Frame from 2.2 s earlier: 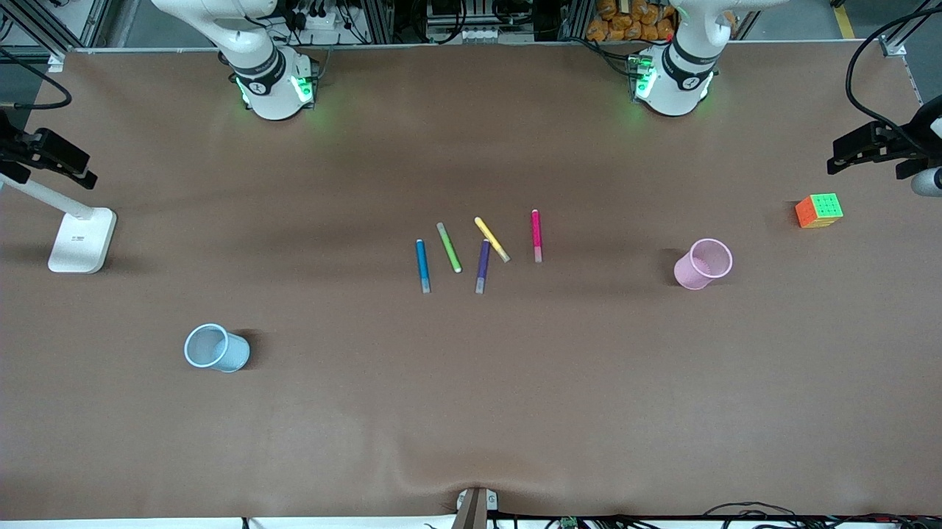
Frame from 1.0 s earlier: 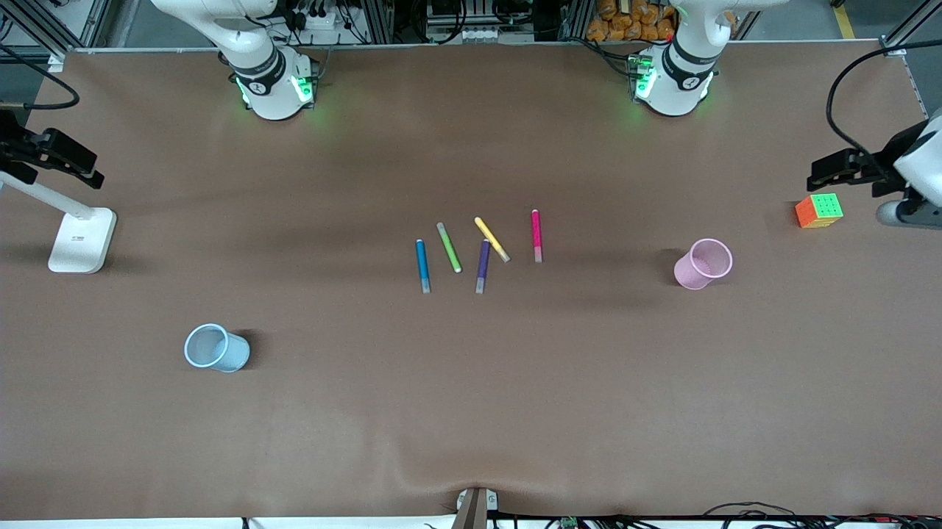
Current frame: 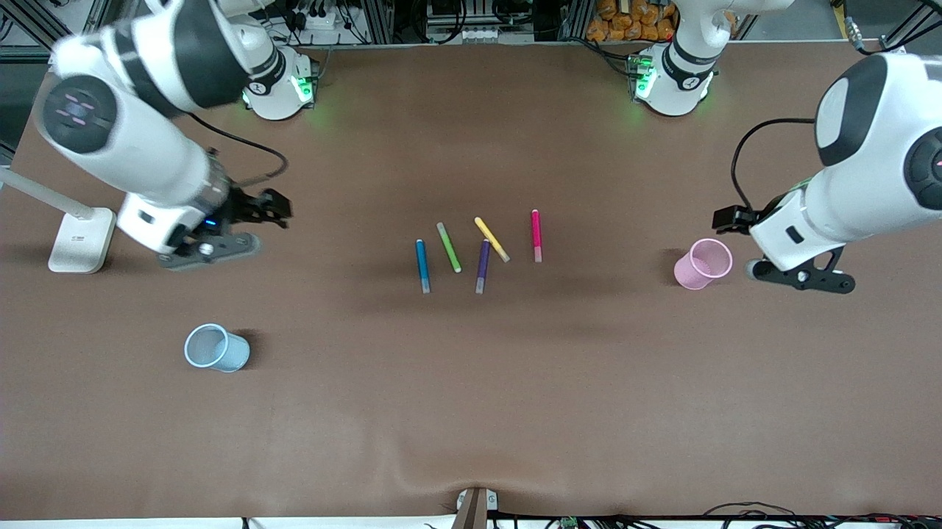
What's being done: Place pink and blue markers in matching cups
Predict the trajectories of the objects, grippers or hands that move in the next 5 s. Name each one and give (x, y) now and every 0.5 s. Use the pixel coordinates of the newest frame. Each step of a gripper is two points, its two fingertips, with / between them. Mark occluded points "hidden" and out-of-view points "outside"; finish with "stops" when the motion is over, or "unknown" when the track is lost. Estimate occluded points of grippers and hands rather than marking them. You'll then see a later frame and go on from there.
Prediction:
blue marker: (422, 266) (422, 266) hidden hidden hidden hidden hidden hidden hidden (218, 299) (169, 315)
pink marker: (536, 235) (536, 235) (536, 235) (536, 235) (536, 235) (536, 235) (536, 235) (536, 235) (539, 235) (578, 247) (653, 254)
robot's left gripper: (722, 233)/(777, 241) (679, 255)/(731, 261) (626, 270)/(673, 274) (578, 269)/(621, 272) (562, 269)/(603, 271) (537, 266)/(576, 267) (527, 259)/(559, 259) (529, 259)/(552, 259) (539, 261)/(545, 261) (572, 278)/(579, 277) (656, 287)/(664, 286)
robot's right gripper: (233, 236)/(285, 224) (326, 280)/(370, 266) (388, 282)/(429, 274) (405, 282)/(443, 276) (412, 285)/(439, 280) (420, 285)/(430, 284) (415, 286)/(422, 285) (367, 287)/(374, 284) (308, 305)/(314, 300) (234, 323)/(240, 317) (191, 334)/(196, 327)

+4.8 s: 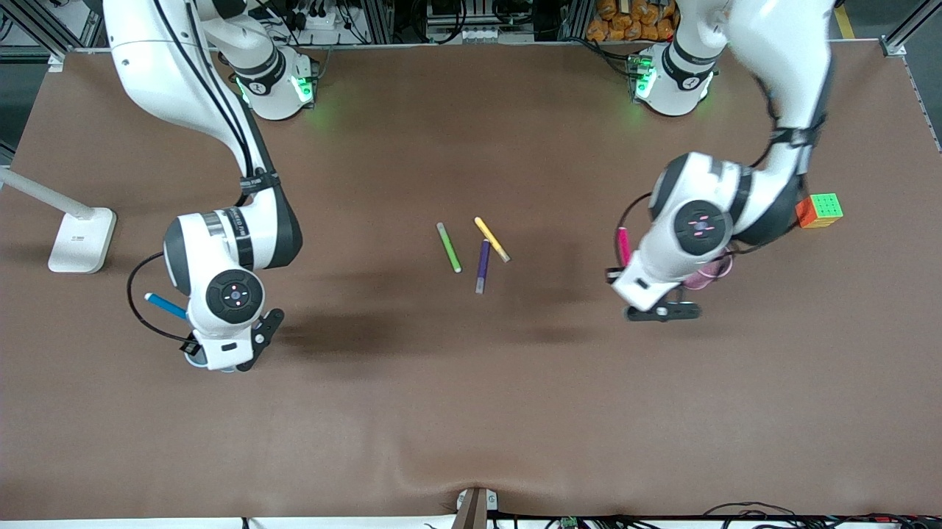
blue marker: (172, 309) (165, 326) (165, 335) (174, 335) (199, 344) hidden hidden (208, 342) stops
pink marker: (626, 254) (698, 254) hidden hidden hidden hidden hidden hidden hidden hidden (701, 264)
robot's left gripper: (631, 287)/(638, 286) (700, 290)/(709, 289) (753, 285)/(763, 284) (755, 289)/(764, 287) (731, 286)/(740, 283) (734, 286)/(743, 283) (724, 288)/(732, 285) (712, 293)/(745, 282) (714, 306)/(763, 292) (737, 324)/(793, 315) (763, 333)/(823, 330)
robot's right gripper: (200, 330)/(205, 323) (191, 345)/(196, 338) (191, 355)/(196, 348) (200, 353)/(205, 346) (200, 357)/(212, 342) (198, 359)/(213, 341) (185, 349)/(204, 330) (169, 324)/(198, 301) (145, 292)/(197, 267) (111, 254)/(167, 241) (74, 217)/(130, 210)

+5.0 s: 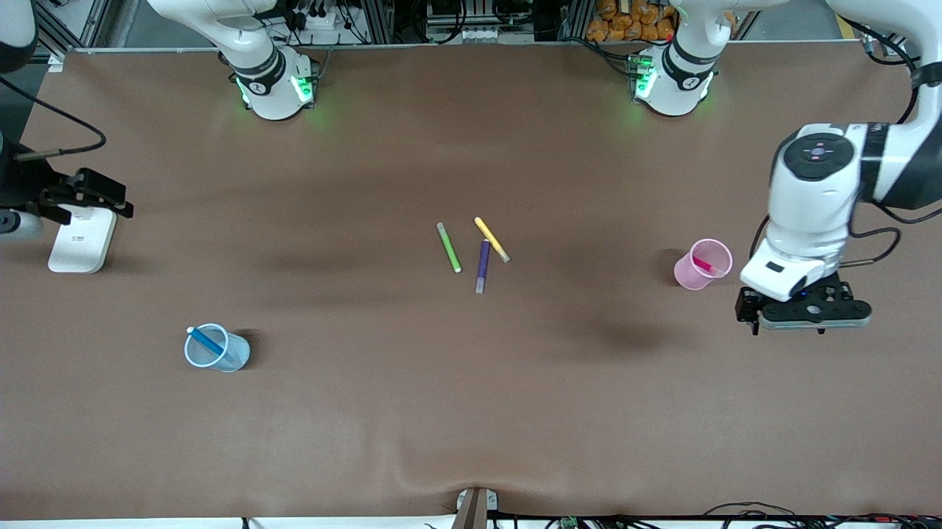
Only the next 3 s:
robot's left gripper: (761, 333)/(822, 331) (771, 278)/(834, 274) (792, 209)/(858, 208) (823, 148)/(893, 149) (825, 136)/(893, 137) (824, 142)/(891, 141) (822, 147)/(888, 143)
robot's right gripper: (74, 220)/(131, 213) (64, 210)/(122, 203) (44, 205)/(104, 199) (34, 203)/(95, 197) (29, 195)/(89, 192) stops

